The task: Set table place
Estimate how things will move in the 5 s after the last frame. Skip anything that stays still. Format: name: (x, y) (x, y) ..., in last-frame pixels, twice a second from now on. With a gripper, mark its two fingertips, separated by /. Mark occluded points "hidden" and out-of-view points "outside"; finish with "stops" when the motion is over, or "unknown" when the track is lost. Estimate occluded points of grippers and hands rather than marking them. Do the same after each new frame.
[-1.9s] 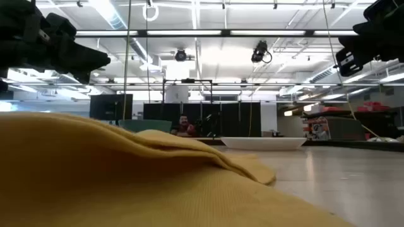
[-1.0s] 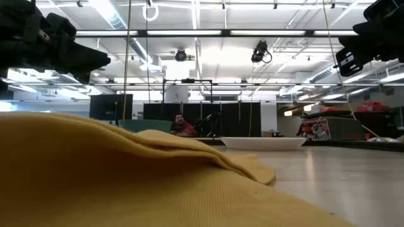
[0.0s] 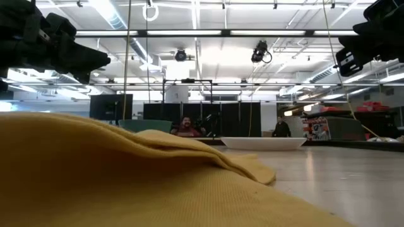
robot's left gripper: (110, 62)/(107, 58) (110, 62)/(107, 58) (111, 49)/(108, 45) (109, 31)/(106, 27) (109, 26)/(108, 22) (115, 36)/(114, 33) (119, 45)/(119, 42) (120, 64)/(119, 61) (116, 79)/(116, 76) (118, 71)/(118, 67) (118, 69)/(118, 64)
robot's right gripper: (352, 33)/(339, 42) (353, 33)/(339, 43) outside/(336, 5) outside outside (271, 16)/(276, 21) (255, 90)/(261, 93) (251, 109)/(257, 112) (254, 125)/(258, 126) (259, 132)/(260, 133) (261, 133)/(262, 133)

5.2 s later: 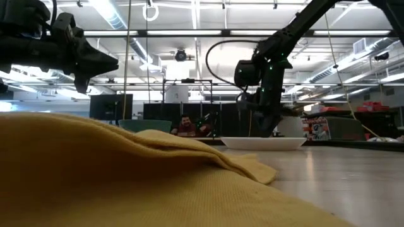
white plate: (263, 144) (260, 144) (250, 145) (243, 146) (243, 146) (243, 146) (241, 146) (233, 146) stops
robot's left gripper: (119, 67)/(118, 63) (119, 62)/(119, 57) (119, 63)/(119, 57) (120, 60)/(119, 55) (120, 58)/(119, 52) (119, 70)/(119, 65) (120, 58)/(120, 52) (120, 56)/(120, 51) (120, 53)/(119, 47) (120, 51)/(119, 46) (120, 49)/(119, 45)
robot's right gripper: (264, 141)/(264, 141) (261, 147)/(261, 147) (249, 146)/(249, 146) (240, 146)/(240, 146) (242, 132)/(242, 132) (254, 139)/(254, 139) (257, 147)/(257, 147) (249, 148)/(249, 148) (246, 147)/(247, 147) (234, 101)/(235, 101) (263, 48)/(263, 49)

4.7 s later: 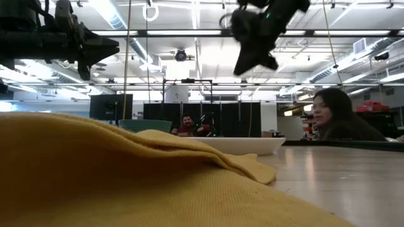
robot's left gripper: (120, 50)/(119, 45) (120, 48)/(119, 43) (120, 49)/(119, 44) (120, 48)/(119, 43) (121, 41)/(122, 37) (125, 79)/(129, 77) (123, 103)/(129, 101) (124, 119)/(133, 115) (124, 122)/(134, 117) (130, 121)/(139, 116) (124, 123)/(133, 119)
robot's right gripper: (238, 71)/(238, 72) (289, 49)/(289, 50) (299, 72)/(300, 73) (277, 29)/(277, 31) (277, 23)/(277, 25) (279, 27)/(278, 29) stops

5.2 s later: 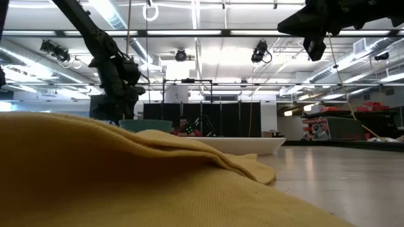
teal bowl: (145, 132) (145, 132) (144, 132) (150, 121) (160, 102) (173, 69) (191, 56) (209, 79) (223, 106) (223, 118) (224, 123)
robot's left gripper: (123, 129)/(132, 125) (123, 138)/(132, 134) (124, 137)/(131, 134) (133, 130)/(133, 130) (145, 111)/(145, 110) (161, 80)/(162, 80) (187, 55)/(187, 54) (196, 89)/(197, 88) (208, 114)/(209, 114) (207, 123)/(208, 122) (213, 128)/(214, 128)

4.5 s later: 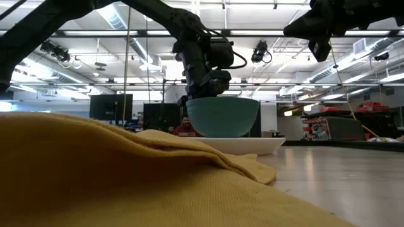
teal bowl: (223, 118) (224, 123) (226, 128) stops
robot's left gripper: (207, 123)/(208, 122) (213, 128)/(214, 128) (212, 129)/(213, 129) (208, 130)/(210, 129) (207, 130)/(211, 128) (206, 131)/(213, 128) (209, 118)/(218, 113) (191, 86)/(199, 83) (176, 45)/(183, 42) (159, 6)/(167, 2) (212, 24)/(218, 16)

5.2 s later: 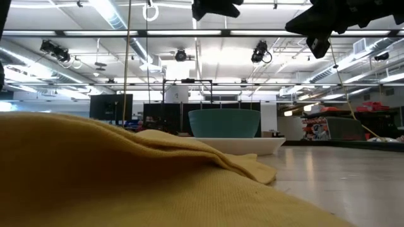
robot's left gripper: (235, 17)/(237, 5) (191, 30)/(193, 21) (135, 4)/outside (123, 16)/(121, 8) stops
robot's right gripper: (287, 28)/(287, 30) (288, 31)/(287, 33) (282, 18)/(282, 20) (276, 15)/(277, 17) (356, 40)/(358, 43) outside outside outside outside outside outside

